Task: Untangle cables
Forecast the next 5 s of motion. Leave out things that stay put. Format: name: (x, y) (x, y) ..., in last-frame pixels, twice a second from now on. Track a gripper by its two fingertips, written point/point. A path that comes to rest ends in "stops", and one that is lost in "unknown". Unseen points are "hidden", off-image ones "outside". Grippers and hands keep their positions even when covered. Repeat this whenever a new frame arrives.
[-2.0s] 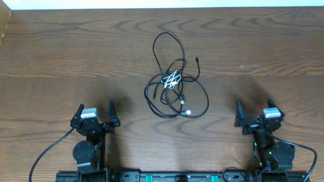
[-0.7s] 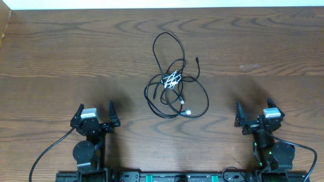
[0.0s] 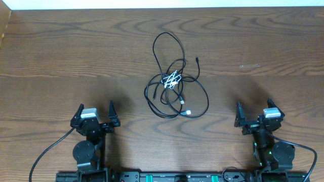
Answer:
robot's left gripper: (84, 104)/(111, 101) (84, 104)/(111, 101) (84, 104)/(111, 101) (88, 102)/(116, 102) (95, 95)/(121, 95) (102, 90)/(127, 88) (111, 94)/(133, 90) (117, 93)/(141, 90) (130, 95)/(153, 94) (131, 96)/(153, 93) (127, 95)/(150, 92)

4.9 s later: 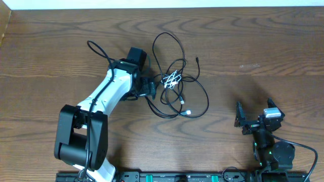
shorter black cable: (167, 93) (167, 93) (167, 93) (168, 93) (168, 94) (166, 94) (166, 96) (167, 96) (160, 90) (135, 75) (112, 79)
robot's left gripper: (128, 95)/(150, 92) (127, 98)/(149, 94) (128, 98)/(148, 95) (132, 101)/(147, 99) (138, 103)/(148, 102) (142, 104)/(147, 104) (146, 104)/(147, 104) (147, 97)/(148, 96) (143, 77)/(144, 77) (105, 57)/(106, 56) (77, 58)/(78, 58)

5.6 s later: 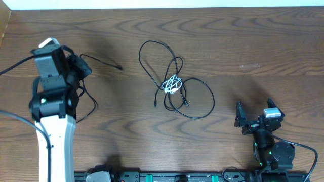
longer black cable: (175, 82) (175, 82) (175, 82) (175, 82) (175, 82) (175, 82) (175, 82) (175, 82) (175, 82) (174, 83) (177, 74)
robot's left gripper: (73, 61)/(74, 60) (90, 69)/(91, 69) (123, 77)/(145, 76) (138, 82)/(161, 85) (156, 80)/(174, 94) (162, 79)/(178, 94) (168, 82)/(180, 94) (171, 83)/(179, 93) (172, 84)/(178, 91) (175, 89)/(175, 90) (177, 75)/(178, 76)

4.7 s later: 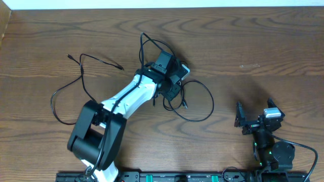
longer black cable: (174, 83) (179, 67) (180, 69) (180, 72) (180, 74) (180, 74) (183, 84) (187, 94) (196, 100) (197, 101) (193, 95)
bundled white cable: (172, 85) hidden (168, 58) (168, 61) (169, 62) (170, 63) (175, 71) (182, 80) (190, 84) (189, 83) hidden
robot's left gripper: (175, 89)/(176, 89) (177, 61)/(178, 62) (172, 59)/(173, 59) (171, 63)/(172, 64) (172, 65)/(173, 66) (173, 66)/(173, 66) (172, 69)/(173, 70) (183, 85)/(184, 86) (187, 89)/(188, 90) (192, 92)/(192, 93) (174, 81)/(175, 82)
robot's right gripper: (239, 103)/(266, 100) (239, 103)/(266, 100) (239, 103)/(266, 100) (239, 103)/(266, 100) (239, 102)/(267, 98) (231, 107)/(258, 96) (211, 115)/(226, 92) (207, 124)/(214, 99) (208, 126)/(216, 104) (214, 114)/(214, 113) (213, 98)/(213, 98)

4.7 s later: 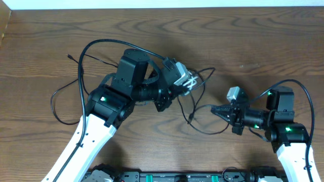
longer black cable: (197, 101) (191, 92) (188, 90) (194, 84) (203, 85) (216, 94) (215, 95) (197, 84) (193, 84) (195, 87) (198, 90)
bundled white cable: (186, 81) hidden (176, 66) (180, 61) (190, 64) (206, 72) (199, 69) (162, 62) (144, 63) (149, 66) (165, 73)
robot's left gripper: (187, 87)/(188, 89) (171, 80)/(171, 81) (177, 78)/(177, 79) (184, 65)/(185, 65) (192, 64)/(193, 64) (211, 76)/(212, 77) (206, 77)/(207, 77) (168, 65)/(169, 66) (152, 65)/(154, 66) (154, 66)/(156, 66) (177, 83)/(177, 84)
robot's right gripper: (213, 111)/(213, 111) (218, 91)/(218, 90) (217, 91)/(234, 84) (212, 98)/(223, 84) (207, 101)/(217, 85) (209, 94)/(216, 86) (212, 89)/(212, 89) (218, 86)/(218, 86) (238, 82)/(240, 80) (237, 85)/(252, 81) (230, 95)/(244, 82)

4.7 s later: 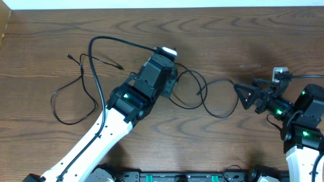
longer black cable: (196, 89) (200, 92) (204, 94) (207, 99) (208, 102) (210, 105) (213, 108) (214, 107) (216, 106) (221, 101) (224, 105)
bundled white cable: (154, 67) (172, 77) (189, 87) (193, 97) (194, 104) (198, 110) (200, 112) (198, 111) (199, 109) (204, 95) (205, 99)
robot's left gripper: (162, 70)/(163, 70) (181, 90)/(181, 91) (191, 98)/(191, 99) (195, 107)/(195, 108) (193, 113)/(193, 115) (198, 120)/(198, 121) (199, 121)/(199, 122) (195, 110)/(196, 123) (187, 97)/(192, 125) stops
robot's right gripper: (236, 85)/(252, 81) (227, 103)/(239, 85) (216, 119)/(222, 92) (212, 119)/(218, 92) (212, 117)/(218, 91) (213, 112)/(218, 92) (215, 105)/(217, 97) (216, 100)/(216, 100) (225, 88)/(225, 88) (235, 74)/(235, 74) (234, 75)/(234, 75)

